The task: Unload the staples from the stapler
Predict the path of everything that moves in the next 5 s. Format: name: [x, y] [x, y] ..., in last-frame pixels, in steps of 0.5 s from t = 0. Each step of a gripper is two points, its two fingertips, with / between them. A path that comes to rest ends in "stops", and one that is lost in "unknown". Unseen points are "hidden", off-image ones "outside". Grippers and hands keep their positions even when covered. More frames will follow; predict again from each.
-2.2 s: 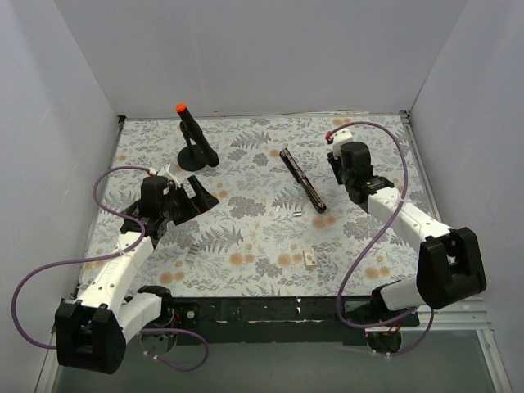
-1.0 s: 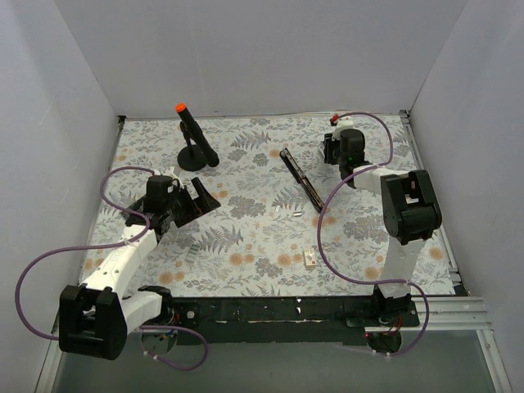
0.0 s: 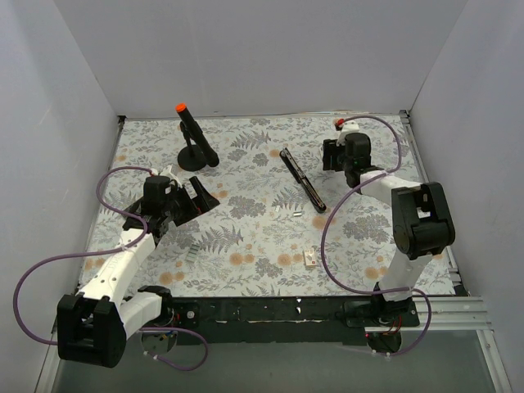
small grey staple tray: [192, 253] [192, 253] [192, 253] [192, 253] [193, 253] [199, 256] [201, 259] [201, 259] [207, 257] [219, 252] [224, 248]
robot's left gripper: [197, 213]/[219, 201] [196, 212]/[218, 200] [178, 223]/[199, 204] [173, 237]/[174, 236] [180, 249]/[181, 247] [198, 249]/[199, 248] [185, 241]/[186, 240] [182, 264]/[183, 263] [192, 262]/[193, 261] [208, 258]/[209, 256] [209, 247]/[210, 245]
robot's right gripper: [325, 158]/[342, 156] [325, 150]/[344, 148] [306, 199]/[323, 195] [304, 202]/[320, 196] [302, 199]/[318, 192] [301, 198]/[317, 191] [301, 199]/[317, 192] [303, 202]/[319, 195] [303, 202]/[319, 194] [302, 202]/[318, 195] [294, 205]/[308, 200]

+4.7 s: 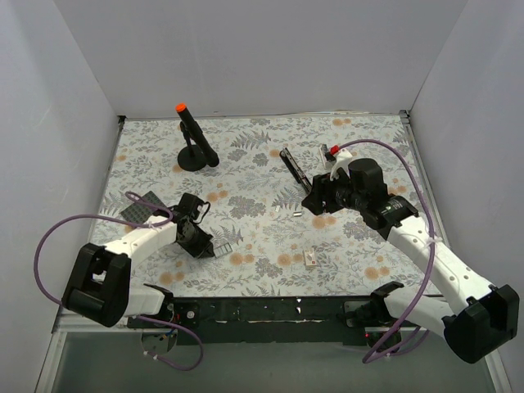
robot's left gripper: [211, 255]/[212, 254] [202, 237]/[203, 236] [179, 224]/[203, 209] [181, 220]/[206, 207] [181, 217]/[206, 205] [180, 217]/[205, 205] [179, 217]/[205, 204] [180, 217]/[205, 204] [179, 218]/[204, 205] [175, 230]/[196, 211] [172, 239]/[189, 216]
robot's right gripper: [302, 202]/[317, 196] [289, 202]/[302, 196] [277, 197]/[289, 195] [268, 208]/[282, 202] [273, 208]/[279, 198] [274, 210]/[279, 199] [276, 212]/[280, 204] [276, 211]/[278, 206] [271, 211]/[273, 206] [242, 227]/[243, 221] [222, 243]/[222, 237]

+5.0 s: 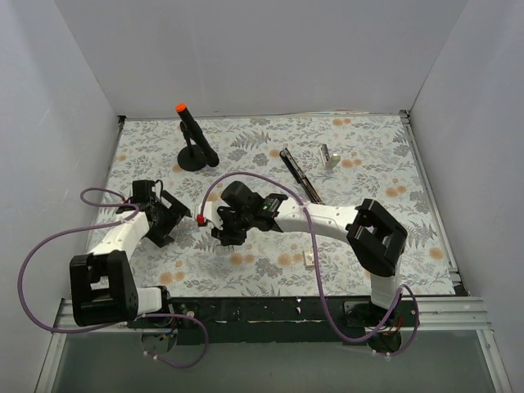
robot's left gripper: [172, 239]/[190, 216] [171, 235]/[188, 212] [171, 235]/[188, 212] [171, 235]/[188, 212] [171, 234]/[188, 211] [171, 234]/[188, 211] [174, 229]/[191, 207] [183, 221]/[202, 202] [188, 219]/[205, 203] [189, 218]/[206, 202] [193, 220]/[210, 205]
robot's right gripper: [222, 243]/[222, 237] [221, 248]/[220, 242] [220, 249]/[220, 243] [220, 252]/[220, 246] [220, 251]/[220, 244] [220, 251]/[220, 242] [220, 241]/[223, 231] [288, 205]/[296, 202] [289, 211]/[301, 207] [291, 215]/[301, 209] [299, 203]/[303, 194]

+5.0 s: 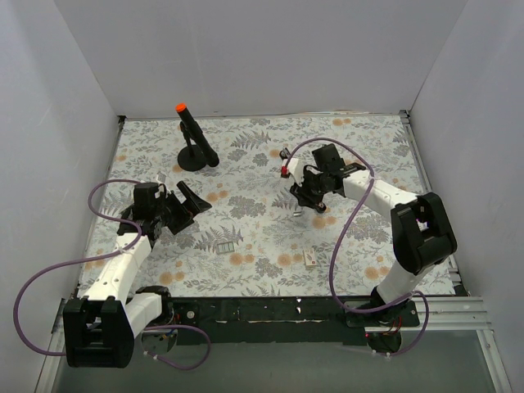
silver staple strip: [297, 214] [297, 214] [297, 214] [297, 214] [297, 214] [296, 214] [282, 211] [267, 207] [255, 201] [243, 195] [240, 193]
robot's left gripper: [193, 220]/[210, 205] [193, 220]/[211, 205] [194, 220]/[211, 204] [194, 219]/[211, 204] [194, 219]/[211, 204] [194, 219]/[211, 204] [194, 218]/[212, 203] [208, 208]/[221, 200] [231, 198]/[240, 197] [234, 188]/[240, 189] [236, 188]/[239, 190]
robot's right gripper: [299, 204]/[302, 195] [298, 215]/[298, 205] [299, 217]/[299, 208] [299, 218]/[299, 209] [297, 215]/[297, 211] [297, 215]/[297, 212] [293, 216]/[294, 214] [270, 208]/[270, 206] [249, 196]/[249, 194] [243, 194]/[243, 192] [241, 190]/[241, 189]

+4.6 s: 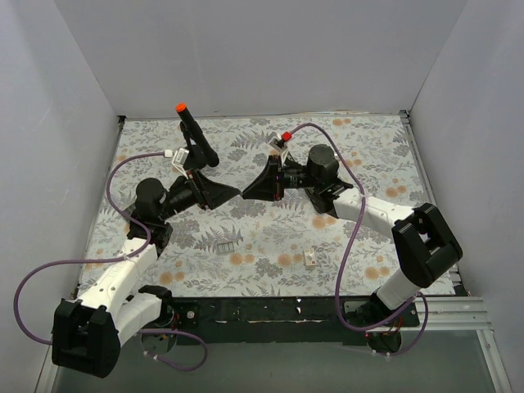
silver staple strip: [241, 194] [240, 193] [239, 193] [238, 192] [238, 192] [237, 193] [237, 193] [236, 194] [236, 197] [230, 204] [221, 226]
robot's left gripper: [234, 188]/[239, 189] [236, 188]/[239, 190] [236, 188]/[239, 189] [236, 188]/[238, 189] [235, 188]/[237, 189] [236, 187]/[236, 188] [235, 188]/[236, 188] [235, 188]/[236, 189] [234, 195]/[235, 195] [226, 197]/[229, 196] [216, 222]/[219, 220]
robot's right gripper: [243, 194]/[243, 192] [241, 190]/[241, 189] [239, 191]/[239, 190] [239, 192]/[239, 190] [239, 192]/[238, 191] [238, 193]/[238, 192] [238, 193]/[238, 192] [238, 195]/[237, 192] [242, 195]/[241, 189] [257, 196]/[265, 180] [272, 210]/[288, 198]

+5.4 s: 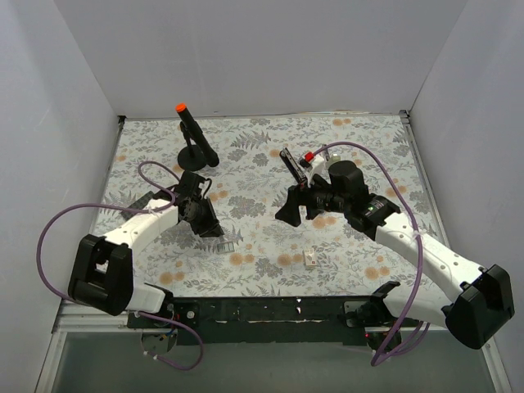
silver staple strip: [223, 237] [226, 241] [228, 235] [231, 227] [234, 232] [235, 233] [236, 233] [239, 232] [265, 212] [272, 201] [273, 202]
robot's left gripper: [219, 234]/[223, 232] [222, 237]/[228, 234] [220, 235]/[229, 231] [227, 226]/[238, 224] [230, 229]/[238, 229] [227, 231]/[236, 231] [230, 231]/[234, 231] [239, 227]/[243, 227] [264, 206]/[267, 205] [272, 195]/[274, 194] [274, 196]/[275, 195]
robot's right gripper: [276, 214]/[292, 201] [277, 216]/[294, 202] [277, 219]/[293, 206] [277, 220]/[293, 207] [279, 224]/[294, 211] [279, 223]/[295, 210] [278, 223]/[295, 210] [276, 221]/[292, 210] [276, 218]/[282, 212] [276, 208]/[275, 204] [278, 207]/[275, 203]

